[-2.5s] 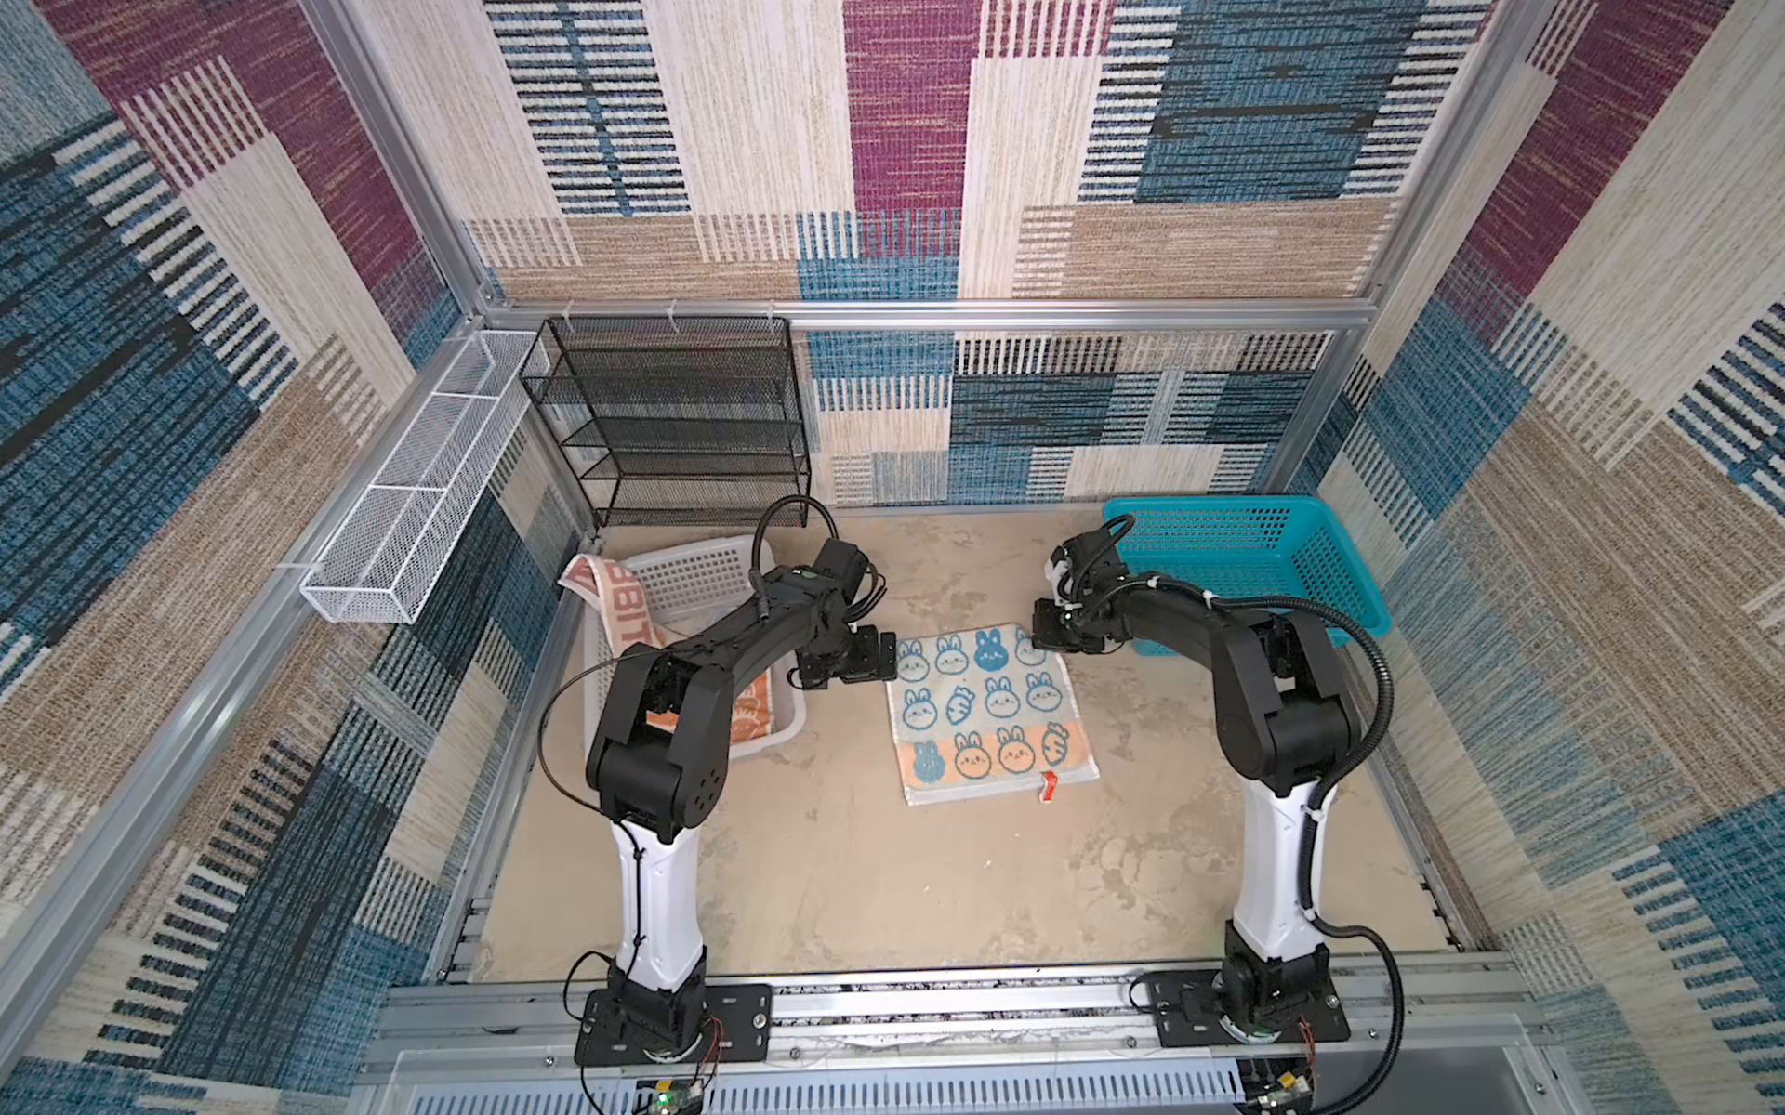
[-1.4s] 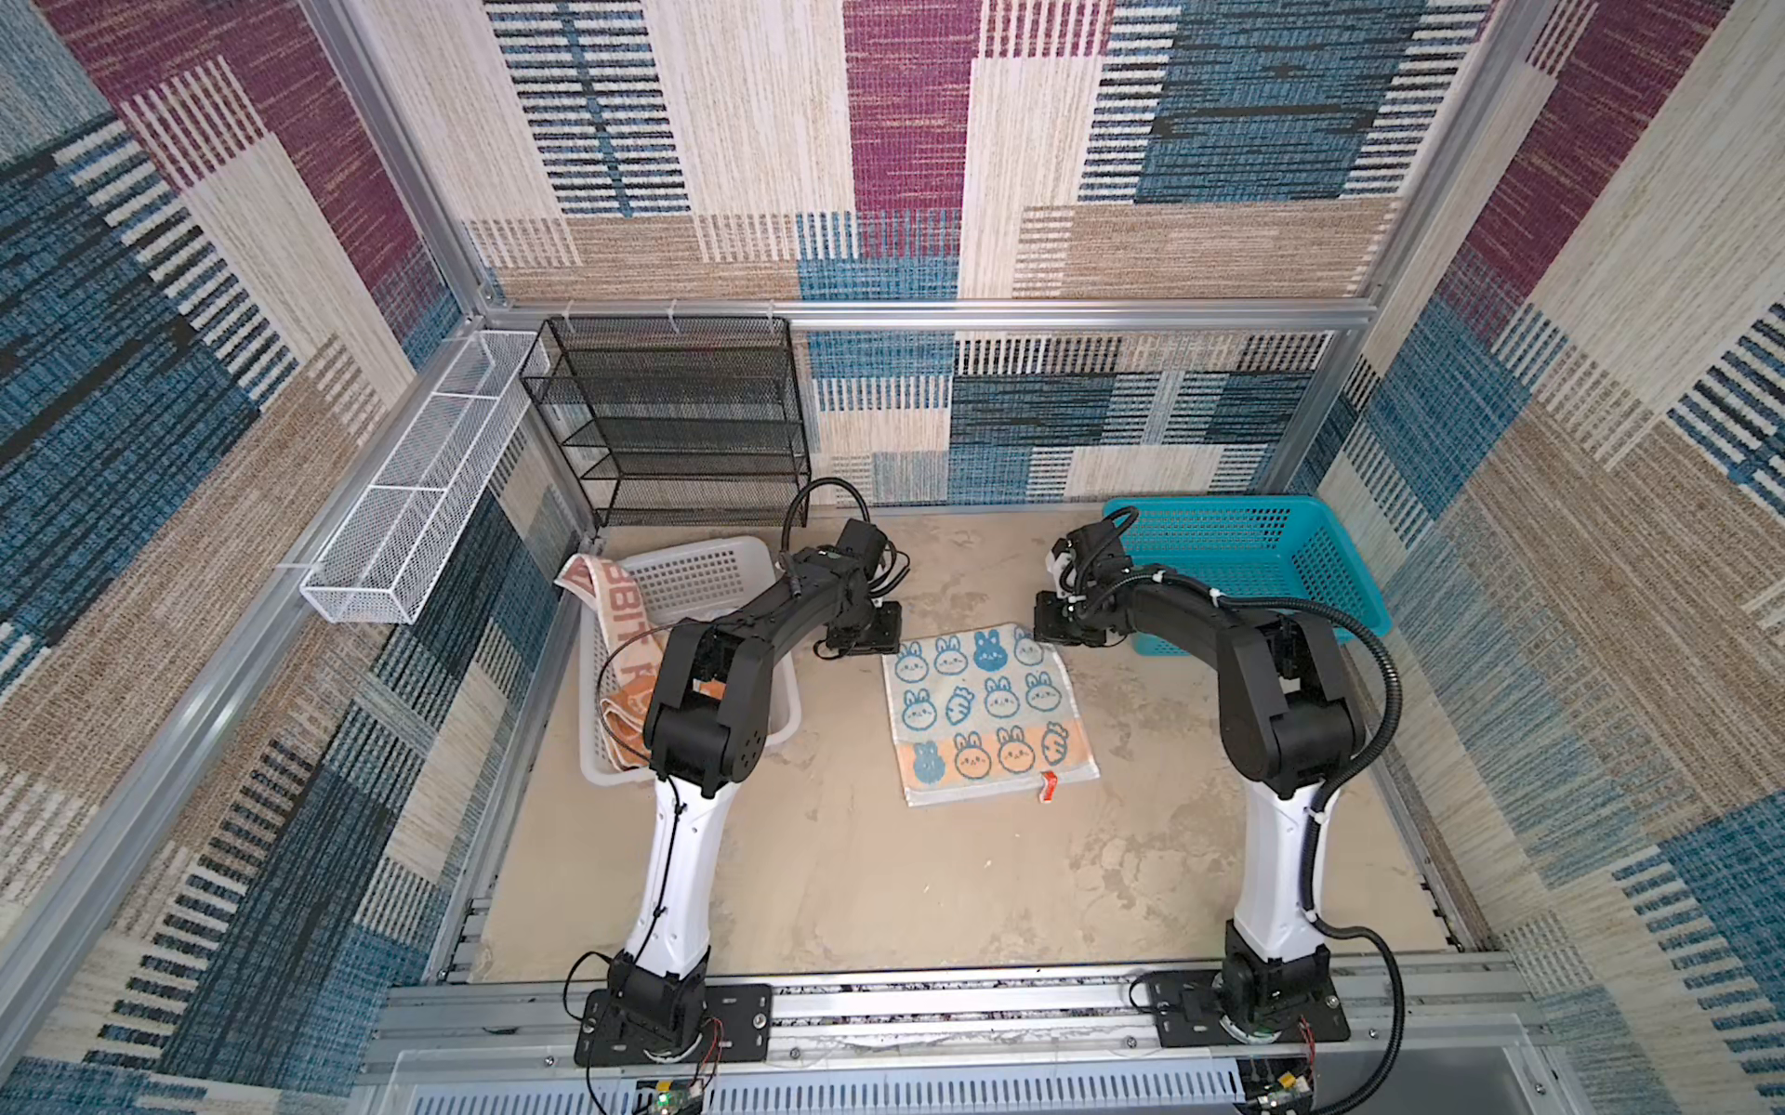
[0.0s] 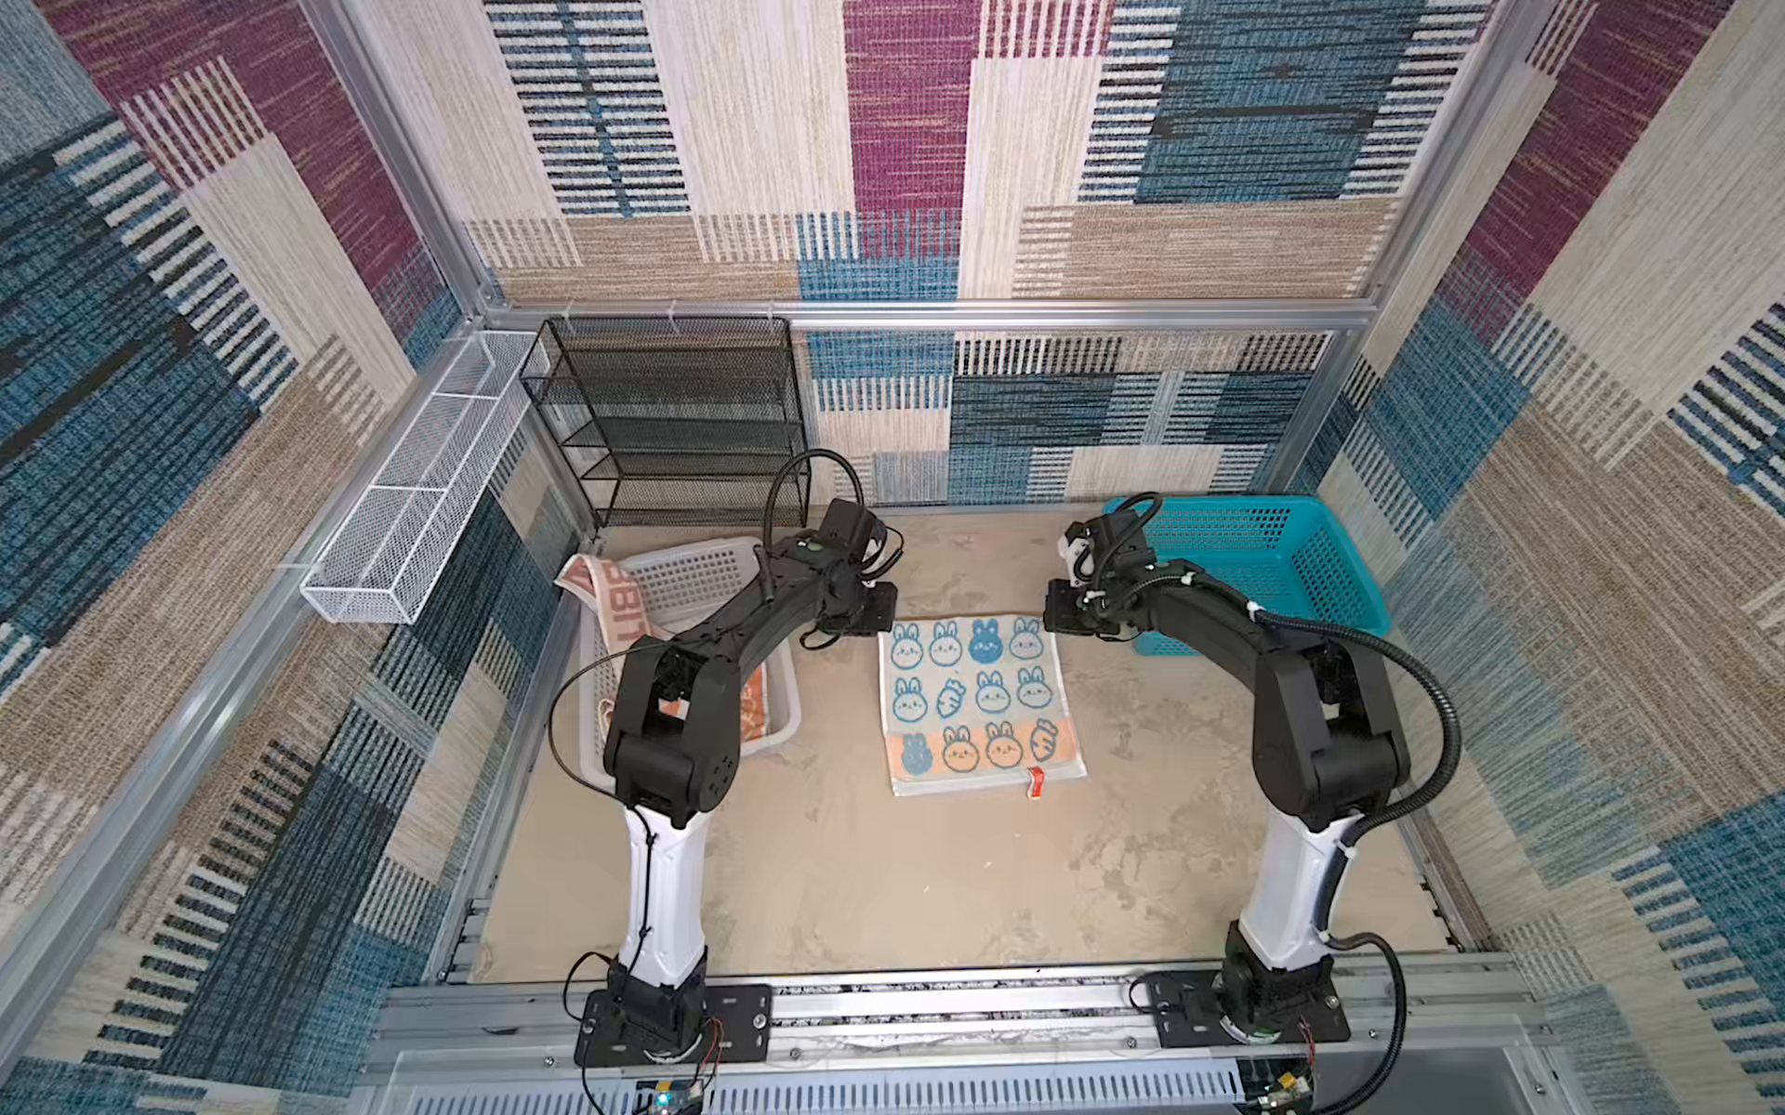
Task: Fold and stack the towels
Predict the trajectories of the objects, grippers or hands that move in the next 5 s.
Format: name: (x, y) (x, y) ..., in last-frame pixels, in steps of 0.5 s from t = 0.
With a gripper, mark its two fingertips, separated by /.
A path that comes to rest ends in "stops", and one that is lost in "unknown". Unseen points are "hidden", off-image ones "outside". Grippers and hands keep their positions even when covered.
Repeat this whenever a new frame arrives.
robot's left gripper: (882, 625)/(884, 625) (888, 689)/(889, 689) (888, 721)/(890, 721) (874, 673)/(875, 673) (871, 733)/(873, 733) (863, 731)/(888, 732) (876, 707)/(942, 700) (884, 743)/(946, 730) (883, 728)/(946, 717) (865, 709)/(932, 703) (875, 728)/(939, 723)
robot's right gripper: (1044, 617)/(1046, 617) (1064, 679)/(1066, 680) (1045, 722)/(1047, 722) (1046, 679)/(1048, 679) (1053, 738)/(1055, 738) (1040, 737)/(1062, 742) (1013, 706)/(1059, 723) (1003, 750)/(1042, 770) (1005, 739)/(1046, 756) (1019, 702)/(1073, 716) (1017, 724)/(1053, 732)

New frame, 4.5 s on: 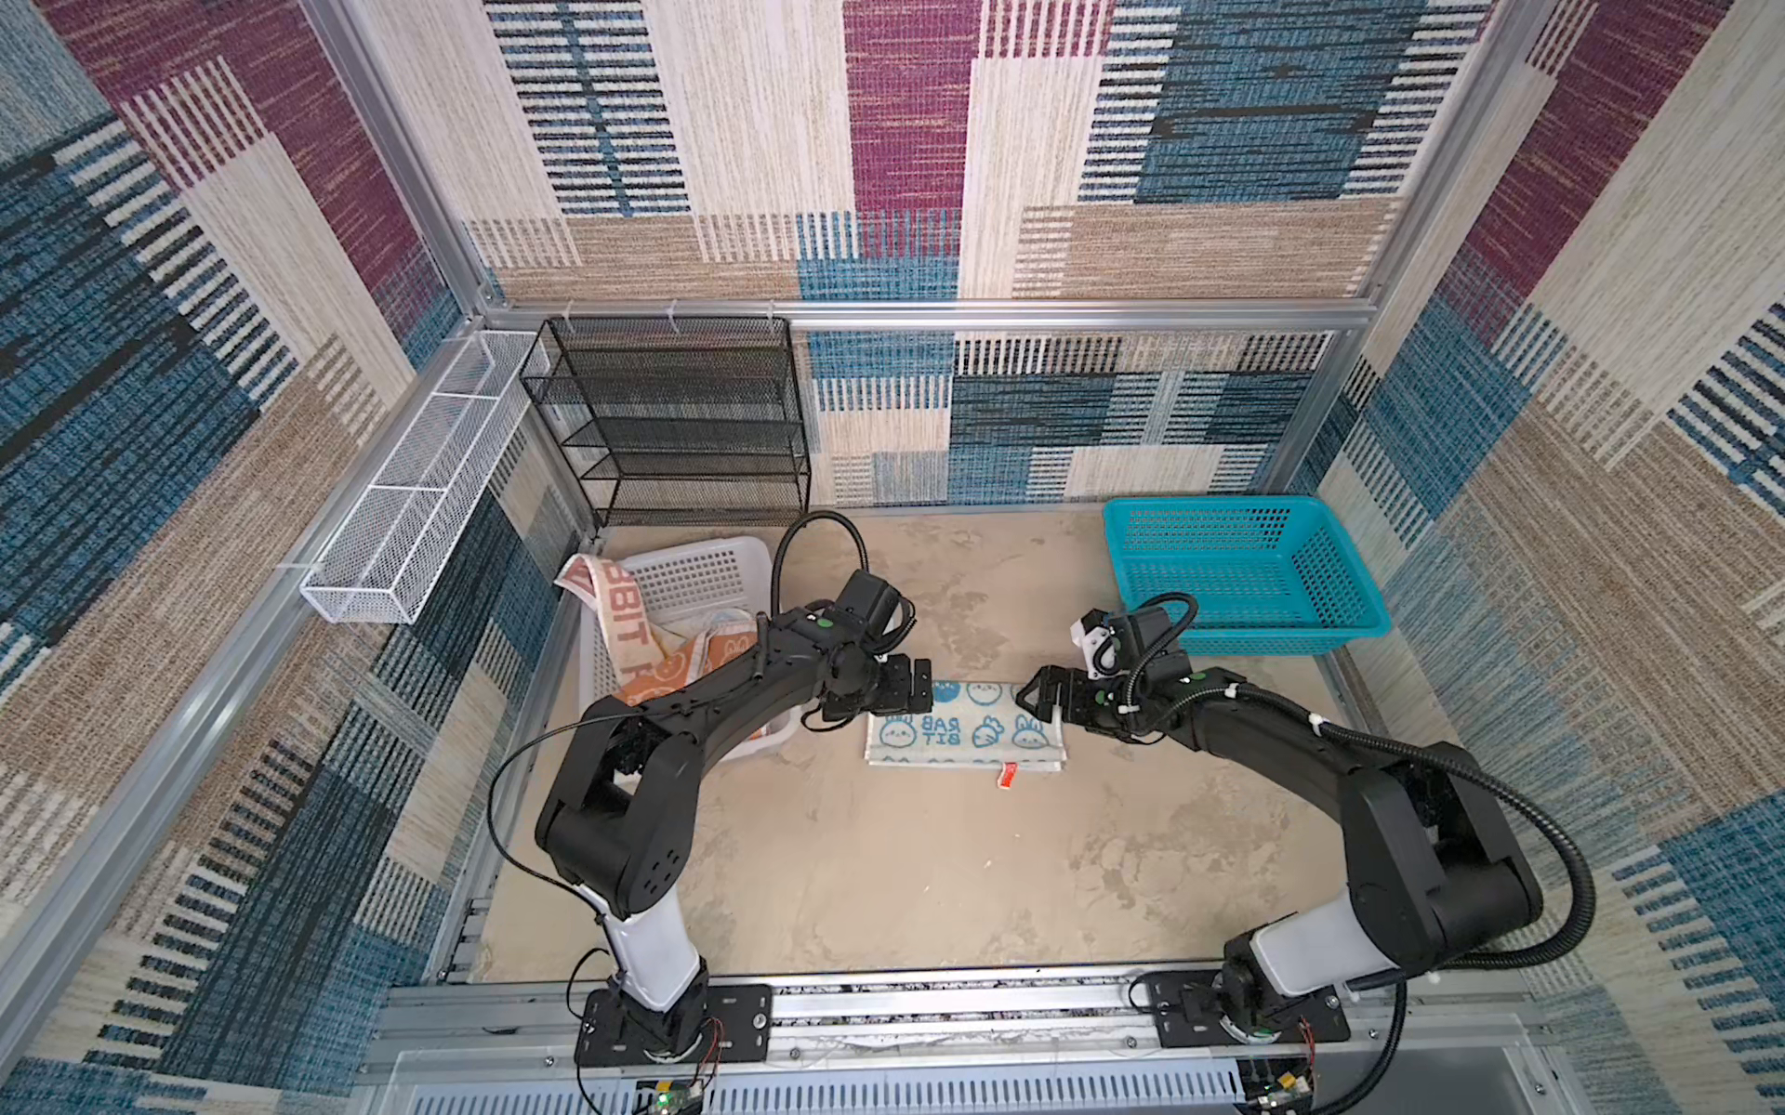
white towel with blue rabbits: (965, 725) (965, 725) (961, 725) (966, 684) (1012, 633) (1072, 585) (1120, 555) (1141, 563) (1161, 569) (1179, 577) (1199, 589)
robot's left gripper: (865, 707)/(931, 701) (875, 728)/(939, 722) (874, 731)/(937, 725) (871, 715)/(936, 711) (874, 651)/(942, 645) (883, 672)/(948, 665) (887, 678)/(952, 670) (908, 666)/(973, 659) (918, 670)/(983, 663) (926, 658)/(990, 652) (932, 655)/(997, 649)
robot's right gripper: (1018, 700)/(1072, 713) (1018, 722)/(1055, 730) (1016, 733)/(1028, 736) (1022, 671)/(1025, 672) (1071, 554)/(1075, 555) (1121, 530)/(1125, 531) (1182, 529)/(1186, 529) (1216, 560)/(1221, 560) (1224, 582)/(1228, 581) (1235, 570)/(1239, 568) (1262, 570)/(1266, 569)

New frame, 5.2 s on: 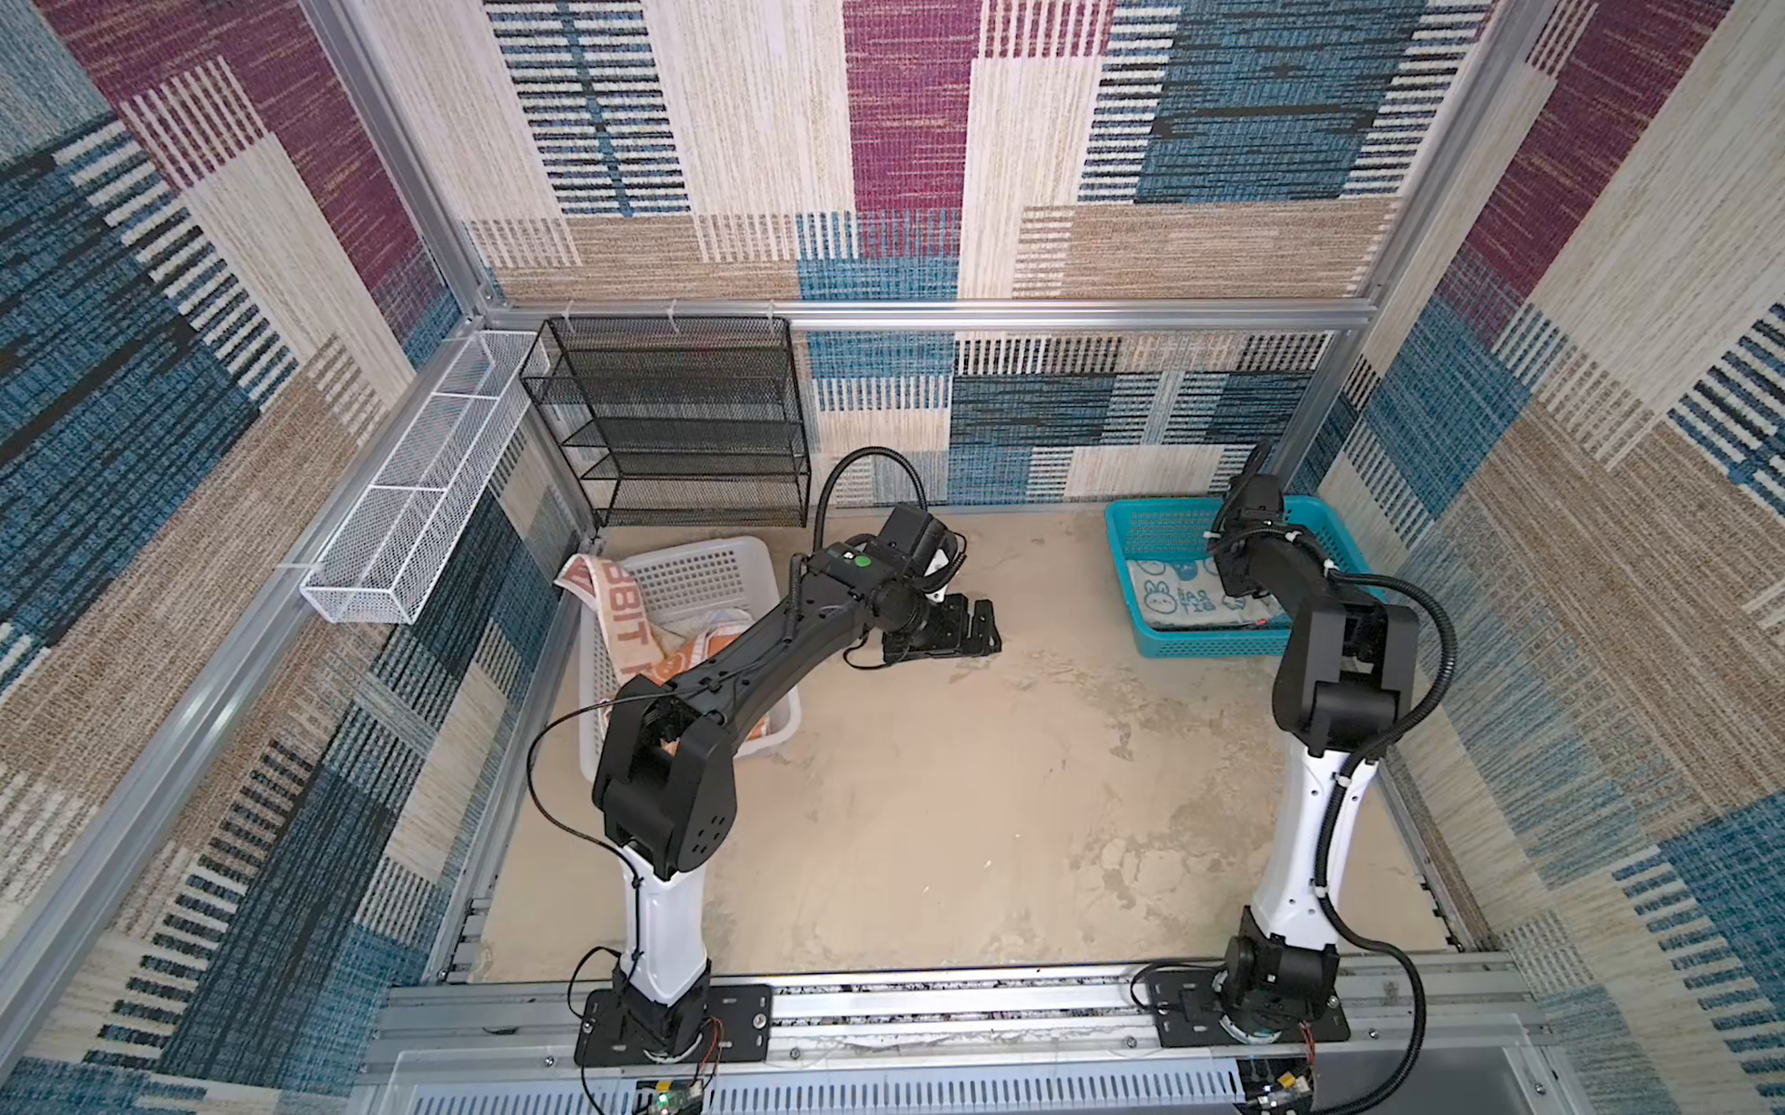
orange towel with white rabbits: (700, 694) (700, 694) (700, 694) (700, 694) (700, 694) (700, 694) (700, 691) (701, 676) (703, 661) (798, 641) (918, 619)
robot's left gripper: (936, 652)/(1001, 647) (942, 651)/(1009, 648) (880, 596)/(956, 605) (710, 643)/(792, 635) (668, 679)/(743, 666) (671, 673)/(728, 665) (666, 678)/(703, 675) (677, 679)/(686, 678) (672, 610)/(675, 610) (827, 497)/(831, 497) (917, 567)/(920, 567)
robot's right gripper: (1270, 574)/(1274, 573) (1258, 559)/(1324, 548) (1216, 478)/(1297, 478) (1044, 459)/(1100, 465) (865, 567)/(918, 549) (838, 604)/(890, 583) (821, 628)/(872, 605) (823, 630)/(873, 607) (825, 621)/(877, 596) (898, 574)/(957, 549) (934, 603)/(972, 597)

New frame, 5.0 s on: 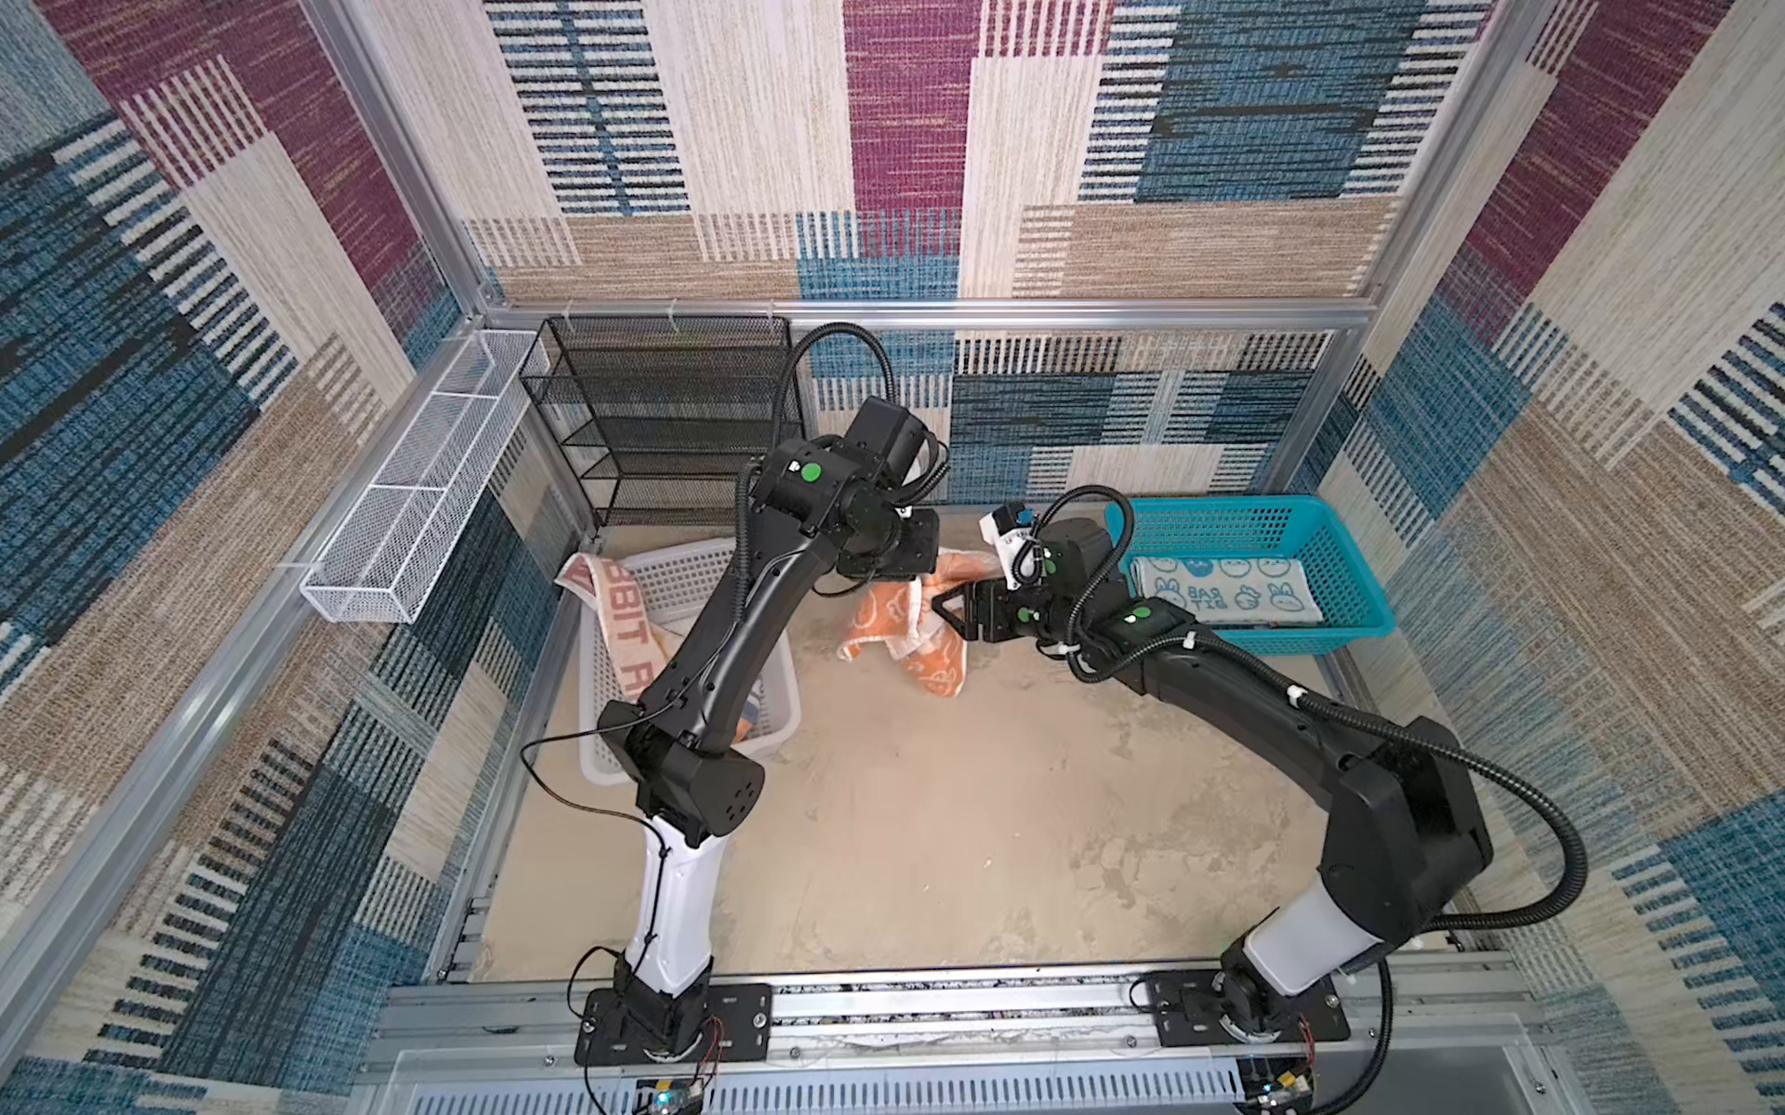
orange towel with white rabbits: (918, 619) (941, 619) (964, 619) (978, 622) (987, 641) stops
robot's left gripper: (917, 567)/(920, 567) (915, 570)/(918, 569) (852, 626)/(855, 625) (876, 670)/(879, 669) (910, 737)/(913, 736) (929, 727)/(981, 709) (873, 733)/(944, 717) (852, 750)/(922, 733) (853, 761)/(921, 742) (847, 771)/(915, 752) (868, 776)/(932, 756)
robot's right gripper: (934, 603)/(973, 597) (971, 583)/(973, 583) (1083, 537)/(1085, 537) (1069, 493)/(1072, 493) (1007, 494)/(1010, 495) (1004, 522)/(1062, 522) (1033, 556)/(1097, 566) (976, 762)/(1022, 746) (967, 794)/(997, 781) (968, 781)/(979, 776) (1021, 785)/(1024, 784)

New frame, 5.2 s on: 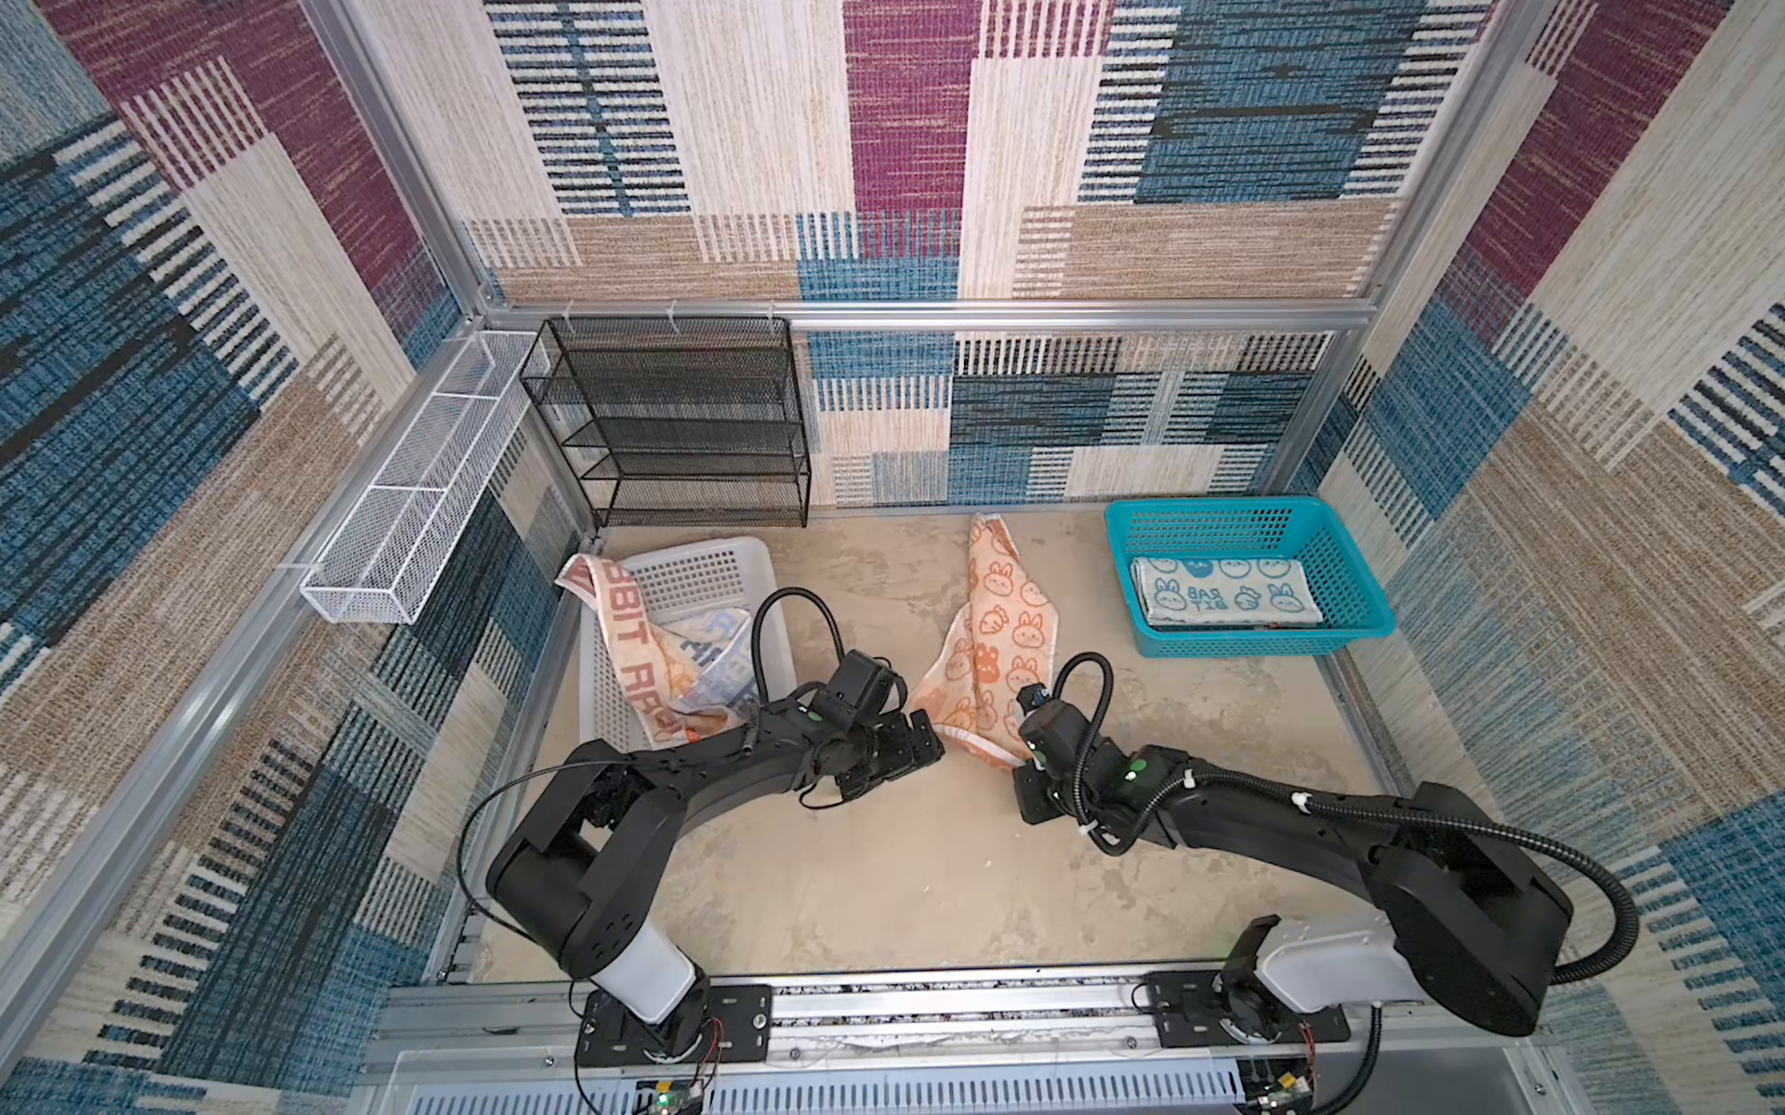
orange towel with white rabbits: (990, 652) (996, 647) (999, 644) (997, 646) (990, 633) (977, 611) (971, 612) (987, 656) (966, 646) (960, 672) (963, 705)
robot's left gripper: (884, 777)/(942, 750) (907, 753)/(945, 715) (915, 735)/(940, 701) (908, 726)/(925, 707) (908, 715)/(910, 713) (864, 525)/(866, 524) (852, 504)/(854, 504) (883, 512)/(885, 512) (888, 490)/(890, 489) (875, 553)/(876, 553) (888, 649)/(890, 649)
robot's right gripper: (1024, 779)/(1027, 778) (1033, 765)/(1036, 765) (1036, 759)/(1038, 758) (1036, 758)/(1039, 757) (1034, 750)/(1036, 749) (1030, 570)/(1033, 569) (1095, 515)/(1098, 514) (1104, 527)/(1107, 526) (1058, 508)/(1061, 508) (1026, 569)/(1028, 569) (1044, 661)/(1046, 661)

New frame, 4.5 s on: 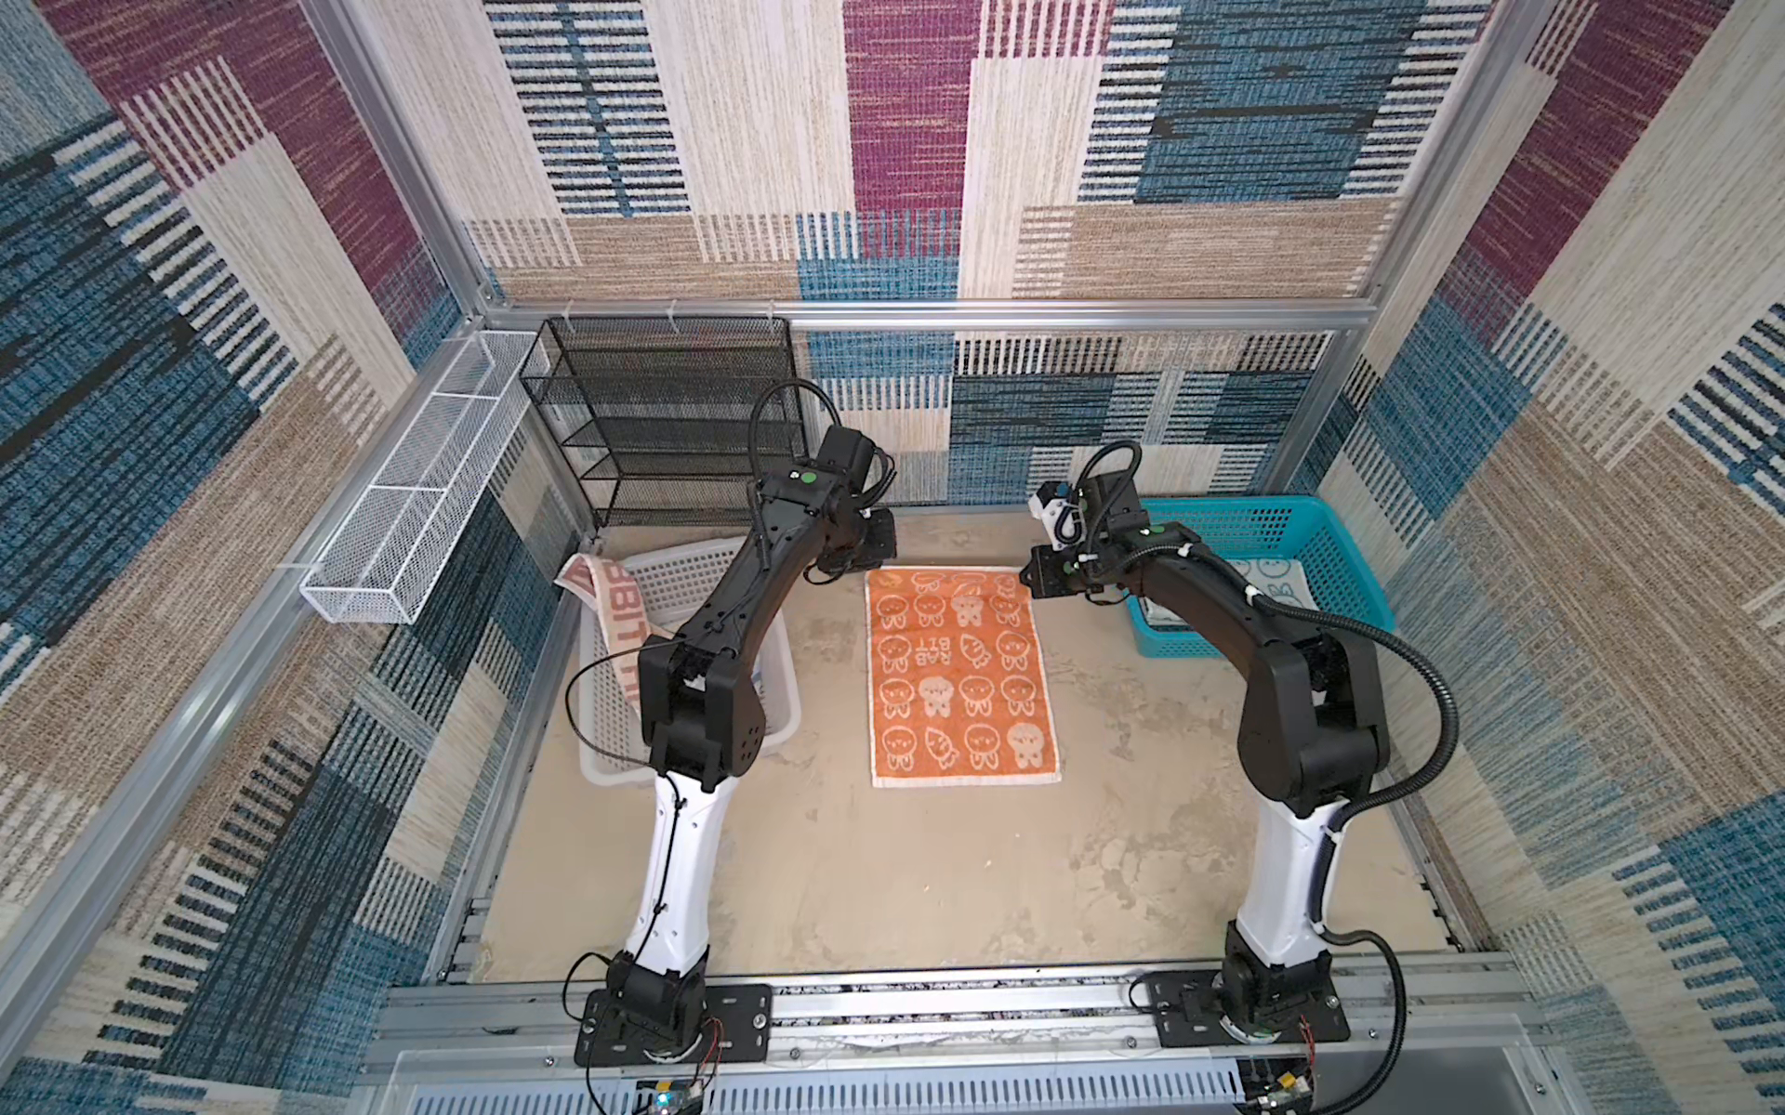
orange towel with white rabbits: (959, 675) (964, 707) (967, 725) (969, 710) (975, 701) (983, 710) (972, 690) (979, 705) stops
robot's left gripper: (876, 560)/(877, 560) (888, 652)/(890, 652) (882, 688)/(884, 688) (888, 687)/(889, 687) (886, 642)/(888, 642) (899, 728)/(901, 728) (890, 669)/(892, 669) (896, 740)/(897, 740) (897, 724)/(899, 724) (900, 745)/(902, 745) (874, 757)/(896, 759)
robot's right gripper: (1027, 578)/(1029, 577) (1044, 663)/(1046, 663) (1036, 712)/(1038, 712) (1032, 685)/(1034, 685) (1046, 639)/(1048, 639) (1052, 735)/(1054, 735) (1043, 665)/(1045, 665) (1051, 747)/(1053, 747) (1051, 726)/(1054, 726) (1058, 751)/(1061, 752) (1059, 754)/(1071, 756)

